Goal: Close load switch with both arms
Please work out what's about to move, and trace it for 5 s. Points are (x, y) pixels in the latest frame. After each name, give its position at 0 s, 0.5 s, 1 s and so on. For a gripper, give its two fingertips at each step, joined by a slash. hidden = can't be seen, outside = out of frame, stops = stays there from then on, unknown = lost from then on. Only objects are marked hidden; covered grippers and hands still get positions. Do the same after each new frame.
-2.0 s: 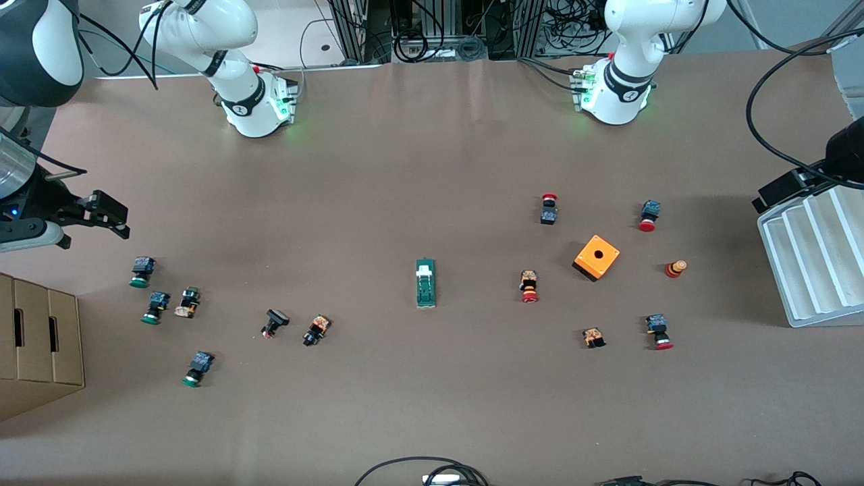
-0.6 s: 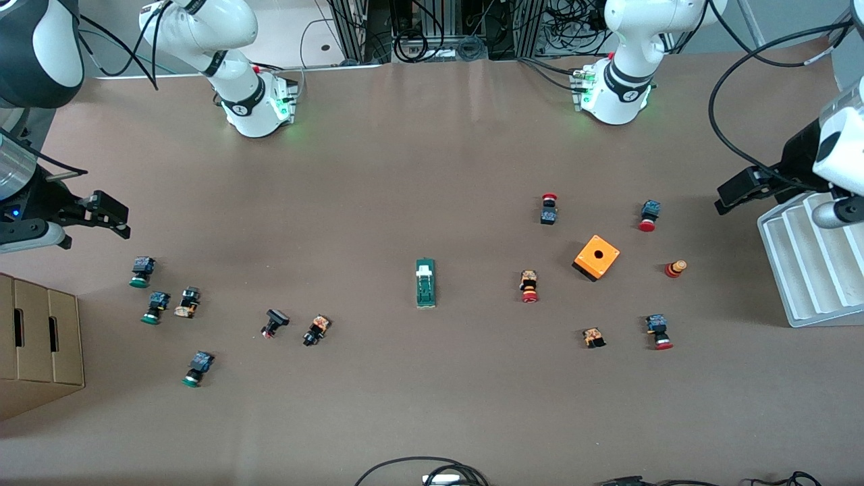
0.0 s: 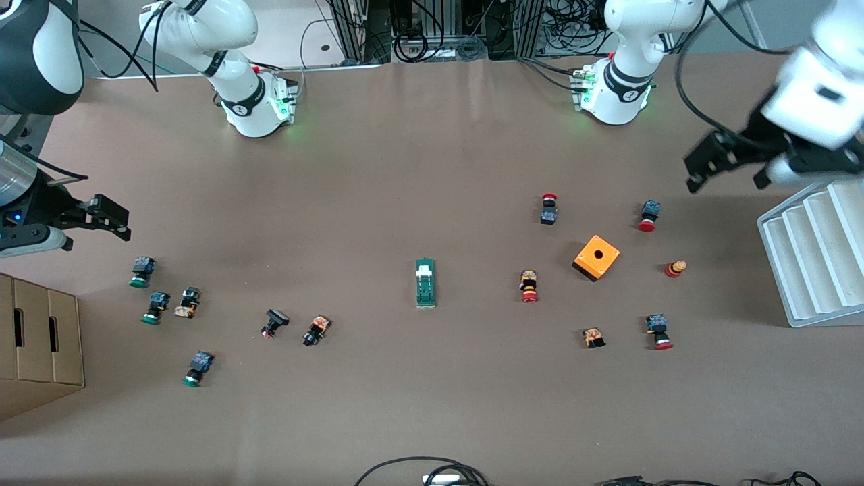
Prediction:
robot's left gripper: (692, 189)/(753, 184) (588, 131)/(655, 121) (511, 112)/(571, 95) (458, 112)/(509, 93) (425, 128)/(472, 109) (398, 139)/(439, 123) (387, 171)/(425, 158) (386, 200)/(423, 191) (411, 238)/(444, 229) (408, 242)/(442, 235) (408, 245)/(441, 239)
robot's right gripper: (74, 246)/(127, 237) (73, 247)/(126, 238) (68, 247)/(120, 239) (68, 247)/(121, 239) (70, 247)/(123, 239) (67, 247)/(120, 239) (67, 247)/(120, 239) (69, 248)/(122, 239) (110, 257)/(159, 245) (196, 275)/(242, 267) (275, 275)/(319, 273)

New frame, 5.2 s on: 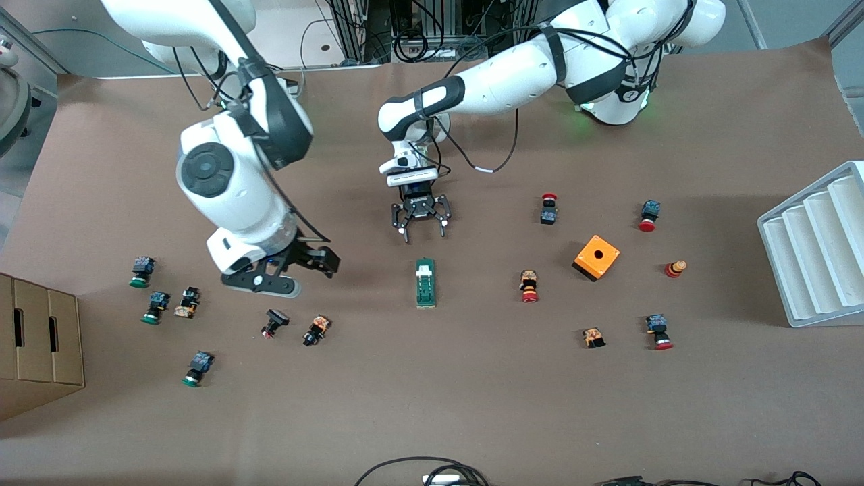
robot's left gripper: (408, 244)/(441, 238) (404, 247)/(438, 243) (409, 251)/(443, 247) (411, 253)/(444, 249) (415, 259)/(448, 254) (409, 261)/(443, 256) (410, 264)/(440, 259) (415, 266)/(435, 263) stops
robot's right gripper: (288, 269)/(330, 274) (353, 255)/(384, 278) (402, 253)/(422, 282) (417, 260)/(432, 285) (421, 260)/(434, 284) (424, 258)/(435, 279) (422, 257)/(432, 278) (425, 256)/(434, 275) (423, 262)/(432, 280) (424, 268)/(430, 282) (424, 269)/(429, 283)

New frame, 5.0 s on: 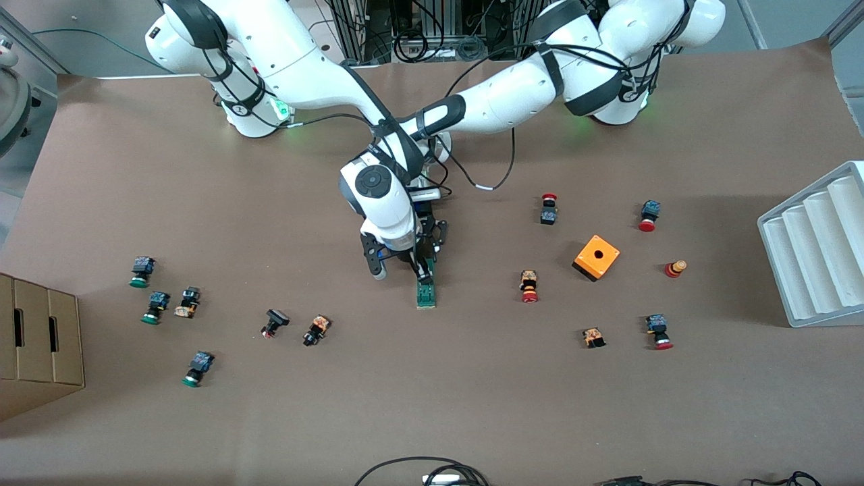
white lever of the green load switch: (424, 277) (424, 280) (424, 286) (424, 289) (424, 294) (425, 301) stops
robot's left gripper: (415, 266)/(434, 264) (415, 266)/(434, 264) (415, 266)/(434, 264) (415, 266)/(434, 264) (415, 266)/(434, 264) (415, 266)/(433, 264) (415, 266)/(433, 264) (415, 266)/(433, 264) (407, 264)/(439, 259) (407, 259)/(440, 252) (400, 248)/(434, 238)
robot's right gripper: (424, 269)/(429, 283) (424, 269)/(429, 282) (425, 278)/(429, 291) (428, 286)/(431, 294) (429, 288)/(431, 295) (425, 305)/(427, 315) (422, 311)/(424, 321) (398, 311)/(403, 338) (328, 285)/(346, 321) (193, 250)/(222, 274) (44, 214)/(87, 214)

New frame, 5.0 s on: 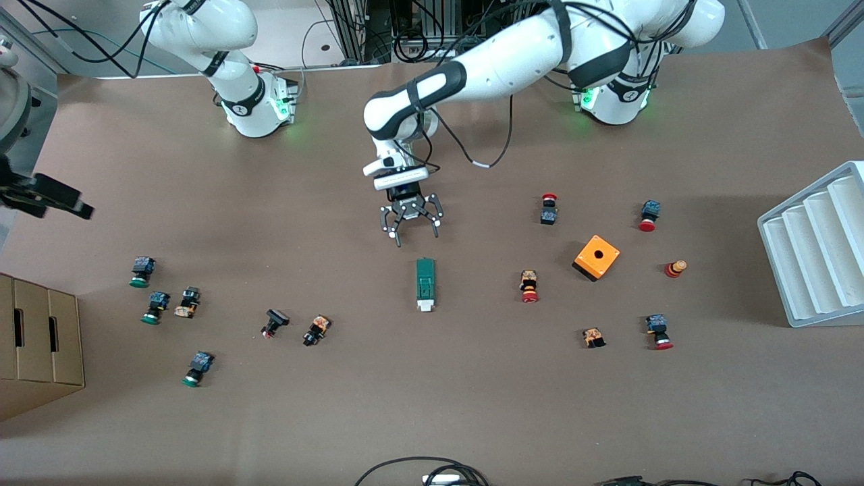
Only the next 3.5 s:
robot's left gripper: (400, 248)/(435, 239) (388, 222)/(426, 210) (388, 199)/(429, 187) (404, 184)/(450, 173) (420, 180)/(471, 172) (482, 169)/(542, 166) (555, 186)/(619, 184) (646, 219)/(706, 210)
robot's right gripper: (48, 214)/(91, 215) (28, 218)/(77, 214) (15, 219)/(66, 214) (9, 229)/(62, 225) (14, 232)/(67, 227) stops

